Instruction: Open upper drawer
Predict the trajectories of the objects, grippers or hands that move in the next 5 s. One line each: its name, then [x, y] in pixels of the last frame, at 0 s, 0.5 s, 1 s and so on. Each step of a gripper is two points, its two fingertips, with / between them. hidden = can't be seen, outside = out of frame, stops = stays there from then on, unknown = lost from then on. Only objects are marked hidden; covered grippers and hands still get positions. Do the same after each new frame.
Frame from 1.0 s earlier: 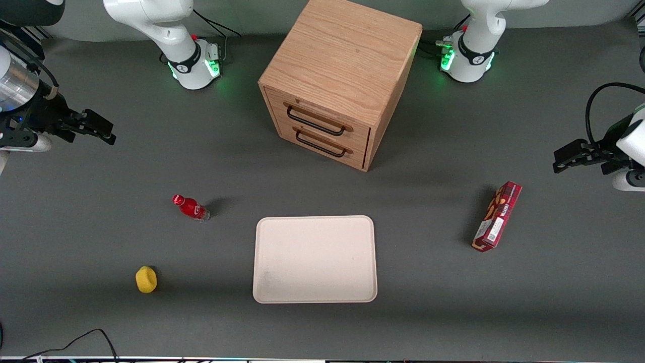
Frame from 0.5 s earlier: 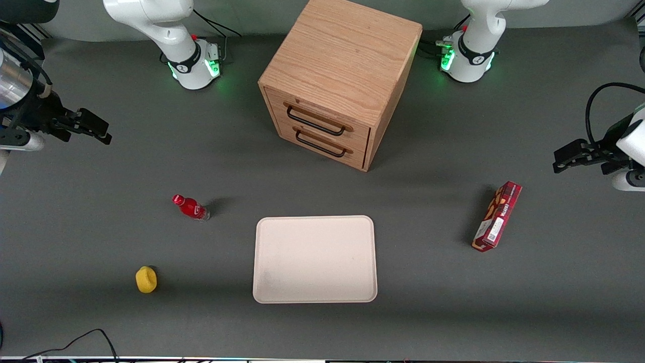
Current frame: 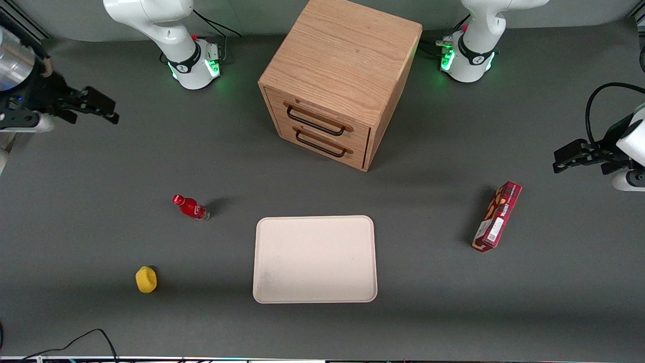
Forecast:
upper wooden drawer with black handle: [338, 82] [338, 82] [338, 82] [338, 82] [338, 82] [338, 82] [331, 95] [321, 114] [311, 134] [300, 153] [298, 157]
gripper: [79, 120]/[117, 120] [187, 103]/[222, 82] [257, 134]/[272, 100] [301, 142]/[313, 111] [304, 146]/[316, 116] [305, 153]/[317, 124] [304, 159]/[315, 130] [288, 188]/[302, 160] [273, 210]/[287, 181] [250, 233]/[265, 203] [236, 236]/[255, 201]

